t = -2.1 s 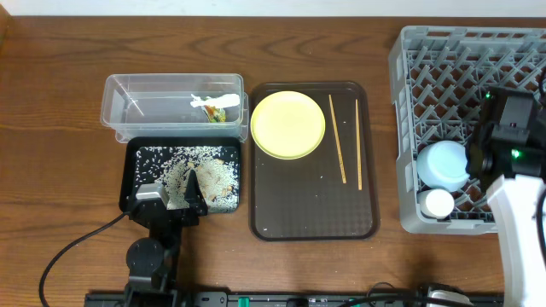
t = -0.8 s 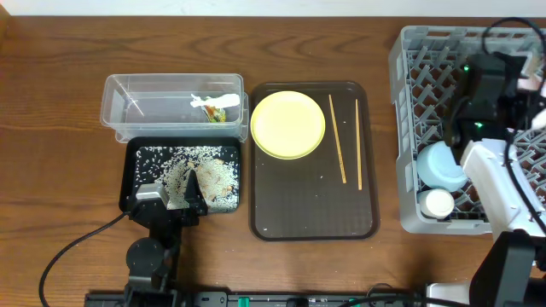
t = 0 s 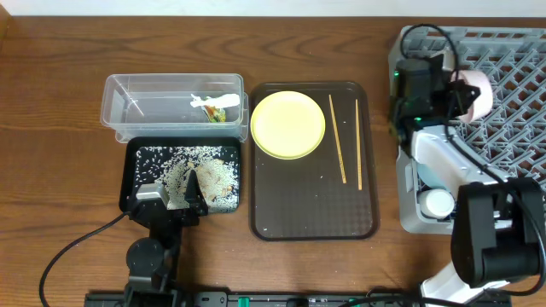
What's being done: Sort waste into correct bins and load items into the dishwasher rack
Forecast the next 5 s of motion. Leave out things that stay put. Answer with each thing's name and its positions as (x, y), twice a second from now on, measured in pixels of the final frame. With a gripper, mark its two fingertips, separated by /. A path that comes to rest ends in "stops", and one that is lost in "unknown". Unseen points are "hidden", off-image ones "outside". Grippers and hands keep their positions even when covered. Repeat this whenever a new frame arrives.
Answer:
pink bowl: (470, 96) (449, 102) (436, 105) (435, 105) (435, 105) (435, 105) (435, 105) (435, 104) (438, 95) stops
light blue bowl: (444, 165) (444, 165) (444, 165) (444, 165) (444, 165) (444, 165) (444, 165) (444, 165) (442, 159) (441, 157) (437, 156)
white cup: (436, 203) (436, 203) (436, 203) hidden (436, 203) (436, 203) (436, 203) (436, 203) (431, 193) (429, 191) (424, 189)
robot's right gripper: (477, 88)/(477, 88) (454, 89)/(470, 84) (397, 91)/(424, 79) (370, 131)/(380, 129) (437, 98)/(437, 98) (439, 96)/(439, 96) (462, 100)/(462, 100) (439, 100)/(439, 100) (451, 104)/(451, 104) (450, 108)/(450, 108) (412, 135)/(412, 135)

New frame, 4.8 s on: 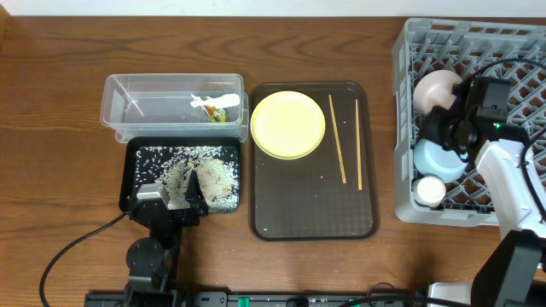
wooden chopstick: (337, 139) (337, 139) (337, 139) (337, 139) (337, 139) (337, 139) (382, 115) (433, 92) (487, 85) (471, 104) (464, 106)
light blue bowl: (441, 157) (430, 154) hidden hidden hidden (449, 160) stops
white cup: (429, 191) (416, 186) (427, 191) (437, 196) stops
robot's right gripper: (426, 124)/(426, 124) (359, 141)/(371, 142) (384, 171)/(385, 171) (408, 171)/(411, 172) (336, 145)/(355, 145) (338, 152)/(346, 153) (345, 155)/(345, 155) (431, 120)/(431, 120) (491, 117)/(491, 117) (468, 118)/(497, 121) (359, 135)/(377, 131)

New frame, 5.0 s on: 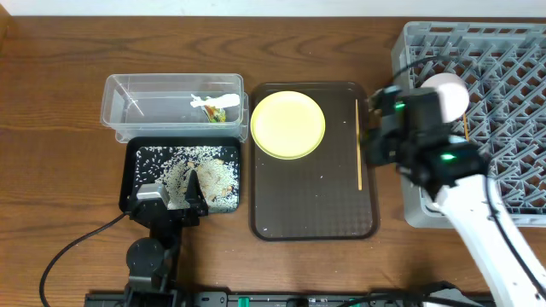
wooden chopstick: (358, 144) (362, 131) (365, 118) (435, 75) hidden hidden hidden (462, 106) (462, 106) hidden hidden
yellow plate: (288, 125) (288, 125) (288, 125) (288, 125) (288, 125) (288, 125) (288, 125) (292, 130) (305, 143) (434, 100) (508, 104)
robot's right gripper: (359, 135)/(377, 131) (353, 155)/(366, 155) (358, 157)/(358, 157) (441, 102)/(441, 102) (481, 117)/(481, 117) (453, 102)/(480, 102) (332, 136)/(355, 134) (315, 136)/(330, 139) (340, 141)/(340, 141) (485, 96)/(485, 96) outside

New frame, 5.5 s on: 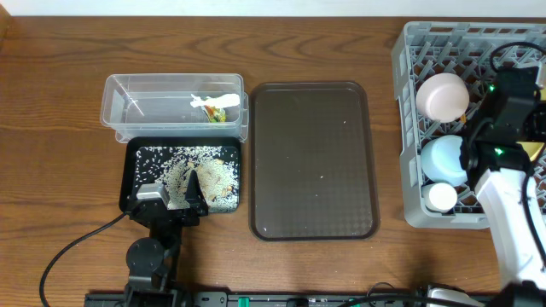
yellow plate: (526, 122) (511, 115) stops
robot's right gripper: outside (516, 100)/outside (435, 125)/(492, 129) (370, 184)/(411, 167) (375, 186)/(419, 172) (370, 196)/(415, 170) (360, 202)/(400, 179) (360, 194)/(402, 170) stops

